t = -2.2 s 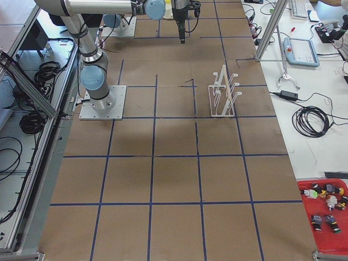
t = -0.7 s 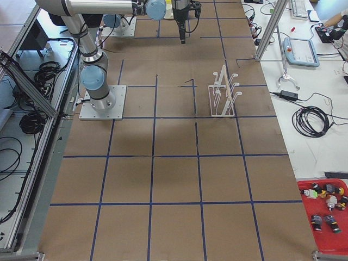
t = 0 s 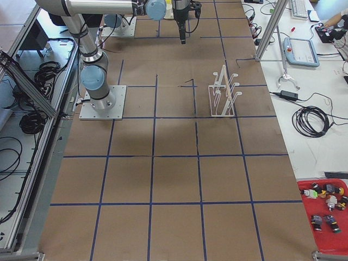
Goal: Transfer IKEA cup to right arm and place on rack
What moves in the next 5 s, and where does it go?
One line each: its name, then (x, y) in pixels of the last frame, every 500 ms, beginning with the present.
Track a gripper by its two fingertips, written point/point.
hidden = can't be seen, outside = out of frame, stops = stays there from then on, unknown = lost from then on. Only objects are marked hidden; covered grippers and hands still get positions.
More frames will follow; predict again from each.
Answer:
robot's left gripper: outside outside outside outside outside/(183, 4) (184, 5)/(184, 10) (185, 8)/(185, 13) (186, 9)/(186, 13) (186, 10)/(186, 10) (188, 1)/(188, 1) outside
robot's right gripper: (183, 33)/(183, 44) (183, 33)/(183, 44) (183, 33)/(183, 44) (183, 33)/(183, 44) (183, 33)/(183, 44) (183, 33)/(184, 44) (183, 33)/(184, 44) (183, 33)/(183, 44) (183, 33)/(184, 44) (185, 32)/(185, 43) (193, 27)/(193, 39)

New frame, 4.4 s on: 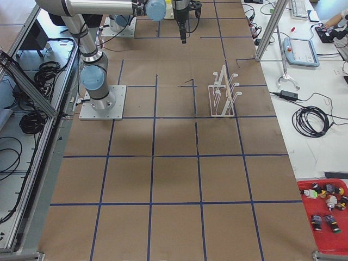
light blue cup: hidden hidden hidden hidden (209, 3) (205, 7) (199, 10) (195, 11) stops
robot's left gripper: (187, 3)/(187, 3) outside outside outside (207, 0)/(207, 0) (203, 6)/(203, 6) (194, 10)/(194, 10) (190, 10)/(190, 10) stops
robot's right gripper: (184, 32)/(185, 43) (191, 27)/(192, 40) (198, 16)/(197, 31) (202, 7)/(197, 24) (199, 8)/(193, 24) (199, 11)/(191, 24) (200, 15)/(192, 27) (201, 14)/(192, 26) (198, 15)/(189, 26) (198, 12)/(188, 23) (199, 10)/(190, 22)

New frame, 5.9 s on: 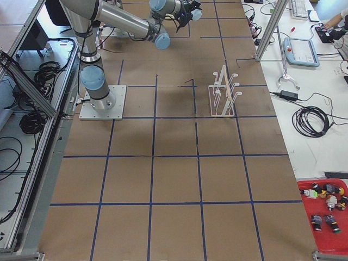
light blue cup: (195, 13) (195, 13) (197, 14) (201, 16) (213, 25) (227, 37) (241, 49) (244, 58) (243, 64) (241, 69) (238, 74)
robot's left gripper: (189, 10)/(189, 10) (189, 10)/(189, 10) (192, 8)/(184, 6) (196, 0)/outside outside outside outside/(201, 2) outside outside outside outside
robot's right gripper: (201, 10)/(193, 19) (201, 10)/(194, 18) (201, 10)/(194, 18) (205, 11)/(198, 20) (218, 17)/(213, 29) (230, 29)/(228, 41) (243, 44)/(244, 55) (248, 53)/(249, 63) (247, 59)/(248, 68) (245, 63)/(246, 72) (241, 66)/(242, 75)

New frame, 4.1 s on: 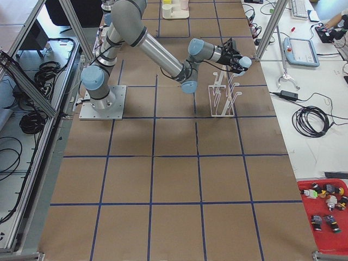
light blue cup: (243, 65) (240, 70) (237, 76) (234, 80) stops
robot's left gripper: outside outside outside outside (167, 5)/(167, 11) (167, 9)/(167, 15) (168, 11)/(168, 14) (170, 9)/(170, 10) outside outside outside
robot's right gripper: (246, 60)/(247, 70) (244, 64)/(245, 73) (241, 67)/(242, 76) (241, 64)/(242, 76) (244, 51)/(246, 64) (239, 24)/(242, 37) (225, 7)/(226, 23) (217, 1)/(215, 19) (213, 1)/(208, 18) (207, 4)/(201, 20) (205, 6)/(198, 20)

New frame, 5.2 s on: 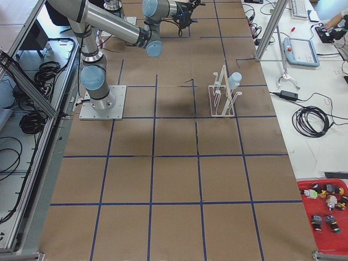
cream white cup: hidden hidden (207, 2) (206, 3) (205, 6) (203, 9) (203, 10) stops
robot's left gripper: outside outside outside (201, 5)/(200, 5) (199, 8)/(199, 8) stops
robot's right gripper: (205, 6)/(198, 21) (205, 7)/(198, 22) (205, 10)/(197, 24) (205, 12)/(197, 26) (202, 12)/(193, 25) (200, 10)/(190, 22) (201, 6)/(191, 17) (206, 5)/(196, 17) (209, 6)/(199, 17) stops

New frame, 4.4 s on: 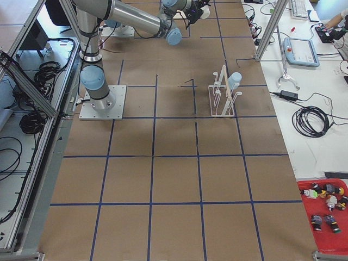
cream white cup: (203, 11) (203, 11) (203, 11) (204, 12) (214, 15) (224, 22) (233, 39) (241, 56) (247, 70) (245, 77) (243, 84)
robot's left gripper: (198, 9)/(197, 9) (198, 8)/(197, 8) (200, 7)/(197, 8) (203, 2)/(192, 3) outside outside outside outside stops
robot's right gripper: (210, 7)/(200, 18) (209, 8)/(201, 17) (209, 8)/(202, 16) (209, 7)/(202, 16) (214, 9)/(206, 18) (232, 17)/(226, 28) (244, 35)/(242, 48) (251, 53)/(251, 65) (250, 69)/(253, 78) (249, 80)/(251, 88) (247, 83)/(249, 92)

